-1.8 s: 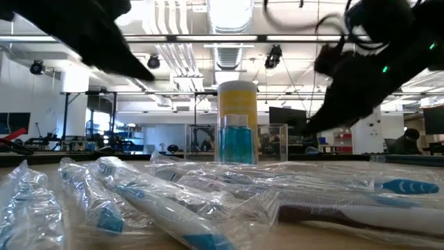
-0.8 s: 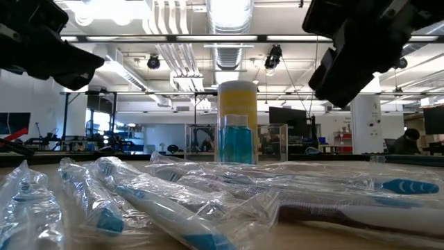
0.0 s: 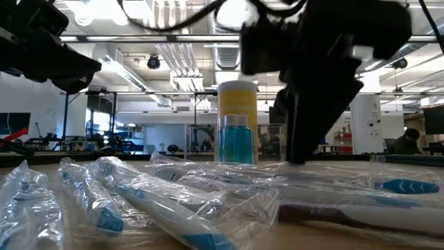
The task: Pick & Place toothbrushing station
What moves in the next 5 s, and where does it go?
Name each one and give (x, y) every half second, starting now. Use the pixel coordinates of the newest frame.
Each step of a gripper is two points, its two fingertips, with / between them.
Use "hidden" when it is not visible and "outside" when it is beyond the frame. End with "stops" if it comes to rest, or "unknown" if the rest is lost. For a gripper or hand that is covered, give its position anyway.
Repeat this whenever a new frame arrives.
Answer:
wrapped blue and white toothbrush: (323, 182) (323, 179) (320, 179) (304, 164) (281, 112) (274, 102) (266, 92) (260, 93) (258, 109) (255, 120) (257, 125)
robot's left gripper: (98, 56)/(97, 55) (96, 65)/(94, 64) (96, 65)/(94, 64) (96, 65)/(95, 64) (95, 65)/(94, 64) (95, 64)/(94, 64) (95, 65)/(93, 64) (93, 66)/(92, 65) stops
robot's right gripper: (297, 165)/(291, 167) (290, 170)/(286, 170) (296, 178)/(291, 177) (295, 187)/(294, 187) (265, 78)/(265, 78) (255, 2)/(255, 2) (257, 55)/(257, 55) (256, 96)/(256, 96) (253, 108)/(254, 108) (251, 112)/(256, 114) (257, 75)/(263, 79)

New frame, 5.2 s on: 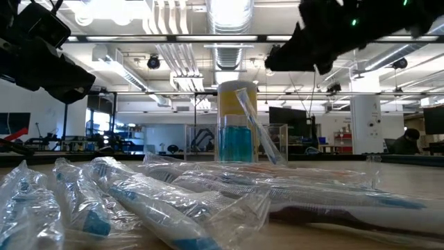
wrapped blue and white toothbrush: (254, 181) (254, 181) (254, 181) (251, 170) (247, 152) (241, 111) (222, 8) (203, 19) (197, 15) stops
robot's left gripper: (91, 67)/(90, 66) (92, 65)/(91, 64) (92, 66)/(91, 65) (92, 66)/(91, 65) (92, 66)/(91, 65) (92, 63)/(91, 63) (101, 39)/(99, 37) (151, 8)/outside (174, 5)/outside outside outside
robot's right gripper: (265, 65)/(269, 69) (254, 32)/(253, 47) (220, 138)/(220, 142) (252, 185)/(249, 183) (263, 188)/(261, 184) (225, 106)/(225, 106) outside (195, 10)/(195, 10) outside outside (189, 4)/(189, 4)

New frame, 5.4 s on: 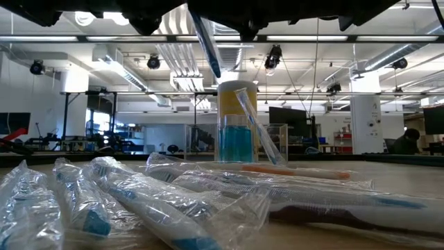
wrapped blue and white toothbrush: (196, 16) (189, 11) hidden (185, 1) (189, 1) (188, 2) (185, 2) (185, 2) stops
robot's right gripper: (189, 9)/(189, 10) outside/(197, 2) (212, 38)/(214, 44) (174, 33)/(175, 35) (174, 35)/(174, 36) (174, 35)/(174, 35) (172, 30)/(172, 30) (170, 24)/(170, 25) (170, 24)/(170, 24) (168, 19)/(168, 19) (184, 56)/(185, 57)

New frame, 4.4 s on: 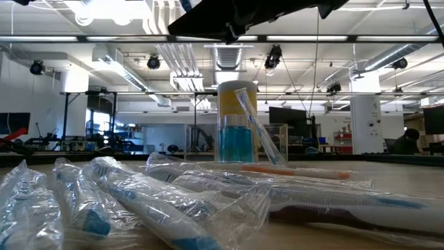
wrapped blue and white toothbrush: (184, 1) (183, 2) (175, 3) (180, 66) (192, 93) (201, 115) (195, 116) (189, 117) stops
robot's left gripper: outside outside outside (176, 47)/(176, 47) (194, 88)/(195, 88) (199, 101)/(200, 101) (194, 95)/(197, 91) (176, 56)/(178, 47) (134, 23)/(127, 7) (117, 60)/(116, 59) (106, 60)/(106, 60)
robot's right gripper: (169, 21)/(169, 21) (178, 42)/(178, 42) (203, 85)/(203, 86) (232, 73)/(232, 74) (248, 69)/(247, 70) (247, 62)/(246, 64) (247, 63)/(246, 64) (247, 64)/(246, 65) (247, 65)/(247, 66) (247, 65)/(247, 66) (250, 63)/(249, 65)

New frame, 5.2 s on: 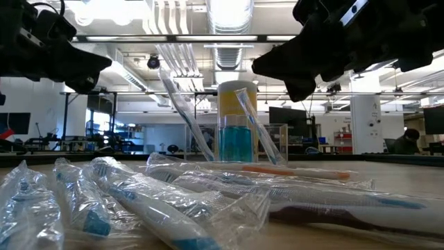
wrapped orange and white toothbrush: (267, 170) (267, 170) (267, 170) (267, 170) (267, 170) (267, 170) (257, 150) (264, 52) (309, 21) (342, 22) (351, 29)
robot's left gripper: (106, 67)/(106, 67) (106, 77)/(105, 77) (106, 77)/(105, 77) (105, 76)/(105, 76) (106, 74)/(105, 74) (106, 74)/(105, 74) (106, 74)/(105, 74) (106, 75)/(105, 74) (105, 76)/(105, 75) stops
robot's right gripper: (252, 68)/(251, 70) (265, 102)/(264, 103) (271, 82)/(270, 83) (277, 103)/(278, 110) (247, 147)/(253, 147) (238, 182)/(242, 176) (231, 166)/(231, 166) (223, 29)/(223, 31) outside (332, 5)/(331, 6) (343, 13)/(343, 14)

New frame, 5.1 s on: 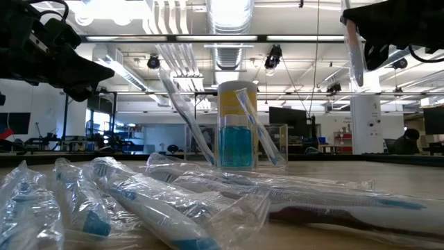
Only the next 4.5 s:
wrapped orange and white toothbrush: (352, 31) (305, 3) (279, 41) (264, 82) (264, 105) (264, 117) (262, 122) stops
robot's left gripper: (108, 77)/(108, 77) (108, 76)/(108, 76) (109, 73)/(109, 73) (109, 74)/(108, 73) (109, 75)/(108, 74) (109, 75)/(108, 75) (109, 75)/(108, 75) (108, 63)/(108, 63) (104, 18)/(104, 18) (105, 23)/(105, 22)
robot's right gripper: (342, 14)/(341, 16) outside (259, 7)/(259, 8) (258, 65)/(258, 66) (257, 96)/(257, 96) (257, 109)/(258, 109) (256, 103)/(259, 106) (277, 15)/(276, 22) outside outside

